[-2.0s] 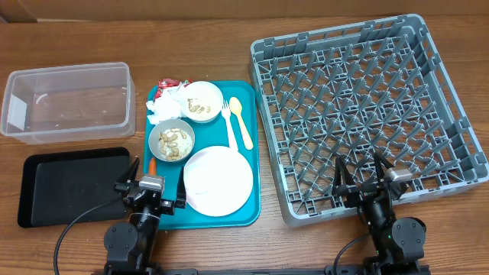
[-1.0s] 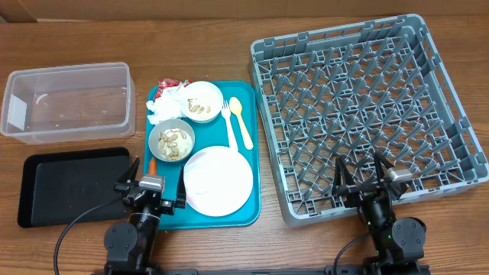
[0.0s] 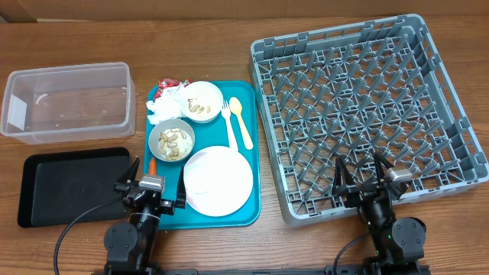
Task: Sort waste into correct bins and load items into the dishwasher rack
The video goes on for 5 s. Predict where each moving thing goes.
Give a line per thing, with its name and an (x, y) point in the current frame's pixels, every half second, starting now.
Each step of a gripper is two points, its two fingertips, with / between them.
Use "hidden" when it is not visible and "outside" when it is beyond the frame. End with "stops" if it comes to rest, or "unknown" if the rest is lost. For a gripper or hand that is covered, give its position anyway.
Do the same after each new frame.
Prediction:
robot's right gripper: (338, 157)/(375, 153) (338, 157)/(375, 153) (338, 157)/(375, 153) (338, 157)/(375, 153) (334, 162)/(370, 157) (343, 136)/(385, 137) (299, 122)/(325, 123) (221, 128)/(249, 121) (227, 126)/(245, 121) (230, 128)/(245, 123) (238, 126)/(250, 122)

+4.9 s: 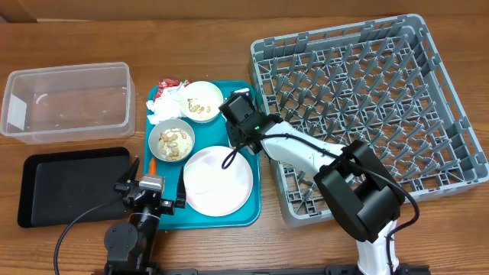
yellow spoon: hidden hidden (241, 125) (246, 112) (275, 110) (279, 116) (282, 120) stops
white fork: hidden hidden hidden (229, 125) (229, 125) (229, 125) (229, 125) (229, 125) (233, 122) (250, 108) (264, 105)
robot's right gripper: (237, 126)/(250, 122) (238, 128)/(250, 124) (244, 128)/(247, 127) (246, 112)/(249, 112) (273, 108)/(276, 108) (267, 121)/(282, 114) (221, 121)/(238, 116) (223, 127)/(236, 124) (235, 128)/(240, 127) (239, 110)/(244, 109) (275, 101)/(281, 100)

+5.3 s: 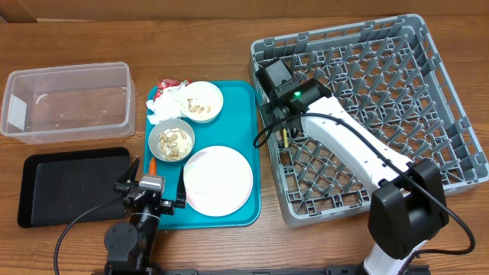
white cup: (199, 177) (199, 177) (199, 177) (199, 177) (199, 177) (199, 175) (199, 173) (201, 141) (195, 111) (178, 93) (200, 99)
robot's left gripper: (140, 160)/(182, 167) (141, 158)/(183, 167) (173, 163)/(207, 181) (140, 179)/(181, 176) (162, 184)/(192, 174) (179, 178)/(189, 176) (186, 176)/(186, 176) (182, 144)/(183, 144) (179, 102)/(179, 102) (162, 99)/(162, 99) (179, 96)/(179, 96)
robot's right gripper: (274, 118)/(290, 112) (256, 110)/(280, 104) (254, 111)/(294, 111) (255, 118)/(296, 117) (258, 124)/(299, 124) (259, 126)/(300, 126) (296, 135)/(341, 142) (299, 140)/(345, 148) (265, 142)/(306, 135) (292, 132)/(330, 130) (263, 108)/(282, 86)

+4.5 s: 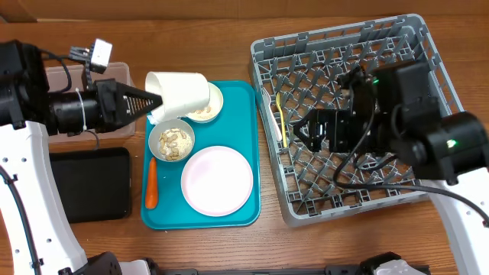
white cup: (178, 93) (200, 99) (217, 104) (230, 111) (232, 112) (272, 123) (324, 138) (375, 153) (381, 163) (379, 167) (380, 169)
robot's left gripper: (162, 99)/(162, 99) (179, 96)/(179, 96) (203, 102)/(203, 102) (216, 108)/(216, 108) (216, 107)/(216, 108) (212, 106)/(214, 111) (166, 107)/(177, 105) stops
robot's right gripper: (292, 132)/(330, 130) (263, 108)/(282, 86) (241, 137)/(246, 98) (236, 132)/(240, 92) (237, 124)/(239, 99) (238, 121)/(245, 100) (286, 127)/(308, 115) (373, 164)/(403, 173) (380, 165)/(407, 177) (370, 164)/(396, 174) (374, 163)/(398, 175)

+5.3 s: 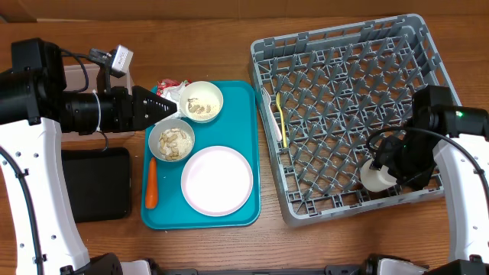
white cup: (380, 174) (371, 179) (373, 179) stops
pale pink plate: (217, 181) (217, 181) (217, 181) (217, 181) (218, 182) (218, 183) (219, 186) (219, 174) (221, 144) (232, 130) (236, 125)
robot's left gripper: (164, 109)/(176, 106) (163, 110)/(177, 106) (129, 127)/(156, 119) (137, 173)/(160, 165) (174, 200)/(189, 195) (179, 200)/(190, 197) (185, 196)/(186, 196) (182, 184)/(182, 184) (173, 146)/(173, 146) (185, 136)/(185, 136) (189, 133)/(189, 133)
robot's right gripper: (375, 169)/(399, 181) (370, 165)/(406, 184) (359, 113)/(398, 121) (342, 134)/(379, 140) (327, 135)/(361, 143) (323, 136)/(357, 142) (324, 136)/(356, 142) (323, 138)/(356, 143) (312, 144)/(341, 140) (278, 141)/(300, 129) (269, 130)/(284, 124)

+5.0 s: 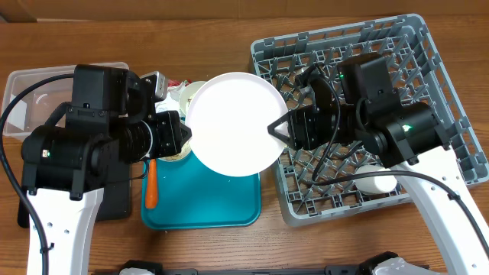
pale pink plate: (236, 125) (227, 170) (219, 181) (219, 181) (219, 183) (217, 175) (217, 121) (236, 118) (252, 121) (338, 89) (371, 88)
robot's left gripper: (189, 133)/(189, 133) (178, 134)/(197, 131) (159, 169)/(181, 162) (178, 211)/(197, 202) (191, 203)/(191, 203) (180, 192)/(180, 192) (173, 136)/(173, 136) (196, 136)/(196, 136) (167, 143)/(209, 134) (159, 144)/(204, 135) (159, 143)/(204, 135)
robot's right gripper: (269, 130)/(284, 124) (293, 127)/(300, 125) (305, 130)/(323, 128) (310, 136)/(331, 135) (310, 137)/(331, 136) (311, 140)/(335, 139) (286, 134)/(309, 127) (259, 124)/(270, 117) (278, 122)/(281, 121) (388, 85)/(392, 85) (386, 91)/(391, 90)

